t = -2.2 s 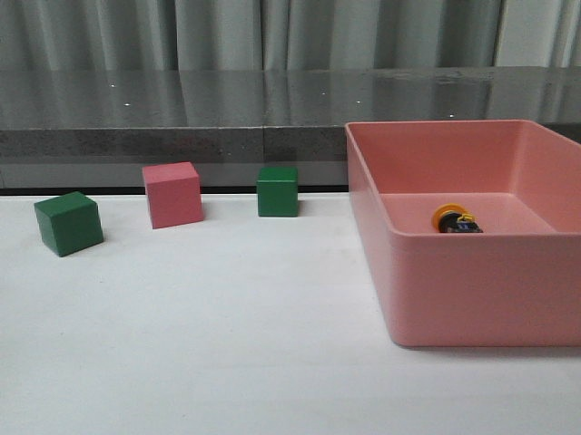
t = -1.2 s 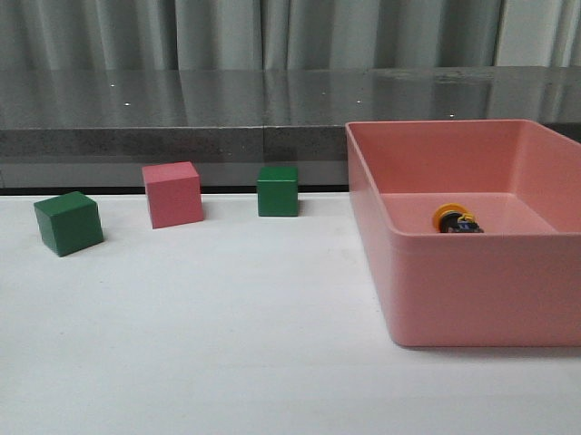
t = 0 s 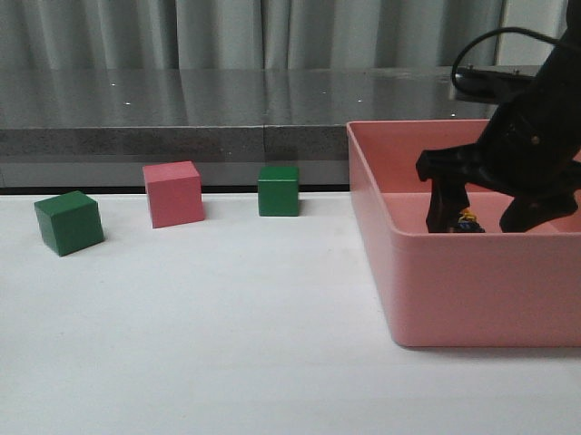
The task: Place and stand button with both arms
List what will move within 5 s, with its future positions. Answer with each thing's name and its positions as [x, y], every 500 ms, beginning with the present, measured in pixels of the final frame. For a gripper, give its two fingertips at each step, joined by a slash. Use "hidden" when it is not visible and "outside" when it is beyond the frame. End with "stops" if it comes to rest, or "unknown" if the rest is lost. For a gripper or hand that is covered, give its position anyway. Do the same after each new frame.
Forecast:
yellow-capped push button: [458, 225] [460, 209] [307, 156] [171, 235] [175, 277] stops
robot's left gripper: outside outside outside outside outside outside outside outside outside outside [62, 174]/[85, 211]
robot's right gripper: [440, 226]/[499, 231] [451, 219]/[481, 221] [273, 97]/[293, 89] [179, 254]/[190, 236] [176, 277]/[195, 245] [184, 138]/[186, 137] outside outside stops

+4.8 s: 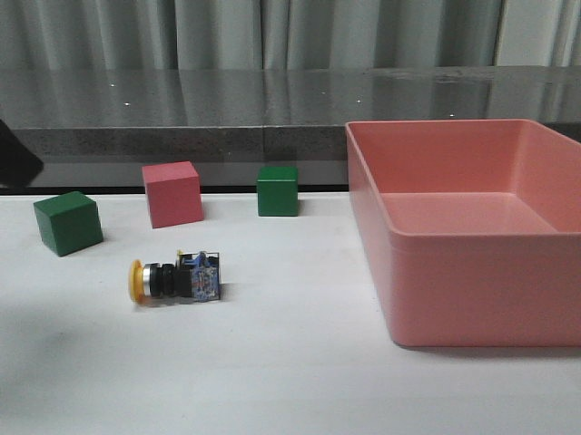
yellow-capped push button: [175, 277] [175, 277] [175, 277] [177, 277] [155, 245] [132, 212] [121, 206] [149, 222] [158, 236] [150, 250] [144, 260]
robot's left gripper: outside/[26, 185] [74, 199]/[98, 238] [165, 230]/[171, 277] [181, 286]/[185, 318] [159, 234]/[160, 257] [143, 177]/[135, 199] [107, 203]/[96, 222] [143, 214]/[131, 233] [153, 224]/[142, 243] [128, 253]/[114, 273] [129, 253]/[115, 273]

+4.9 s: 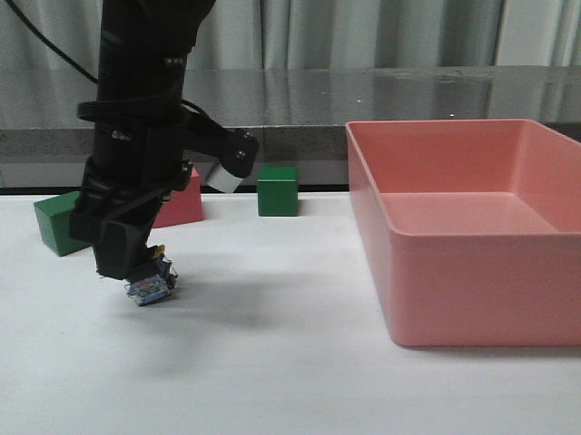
yellow-capped push button: [141, 261] [157, 256] stops
robot's left gripper: [127, 253]/[113, 273] [151, 233]/[128, 271] [131, 203]/[107, 242] outside outside outside stops

